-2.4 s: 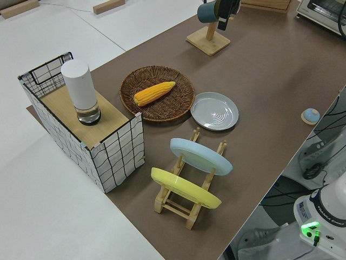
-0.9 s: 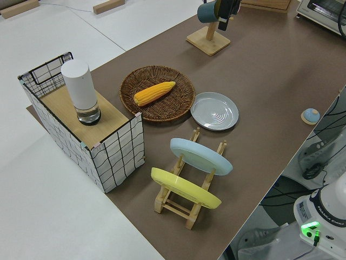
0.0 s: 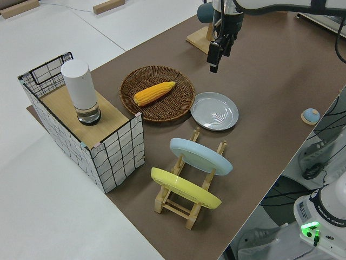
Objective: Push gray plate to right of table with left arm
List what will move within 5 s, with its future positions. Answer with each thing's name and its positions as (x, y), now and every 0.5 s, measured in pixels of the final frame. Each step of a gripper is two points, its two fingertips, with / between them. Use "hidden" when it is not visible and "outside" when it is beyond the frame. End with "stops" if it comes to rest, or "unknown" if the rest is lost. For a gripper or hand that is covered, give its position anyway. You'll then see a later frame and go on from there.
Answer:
gray plate: (215, 111) (215, 111) (215, 111) (215, 111) (215, 111) (215, 111) (215, 111) (216, 111) (218, 109) (221, 107) (229, 101)
black robot gripper: (214, 71)/(226, 55) (214, 92)/(226, 76) (213, 110)/(224, 93) (212, 128)/(222, 110) (212, 134)/(222, 117) (212, 133)/(220, 119) (211, 132)/(216, 123) (211, 130)/(213, 126) (212, 128)/(214, 125) (215, 125)/(216, 122) (222, 118)/(224, 115)

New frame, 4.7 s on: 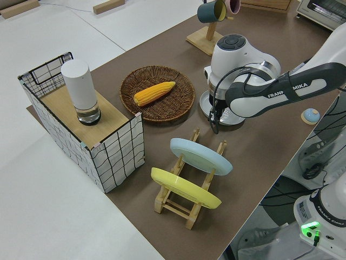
gray plate: (223, 106) (235, 97) (247, 88) (259, 79) (265, 74) (271, 70) (274, 66) (276, 62) (277, 60) stops
black robot gripper: (216, 123)/(217, 121) (228, 113)/(230, 111) (242, 103)/(243, 101) (257, 94)/(258, 92) (265, 89)/(267, 87) (271, 85)/(273, 83) (275, 81)/(277, 79) (278, 77)/(280, 74) (279, 76)/(284, 70) (274, 76)/(281, 65) (256, 72)/(263, 59)

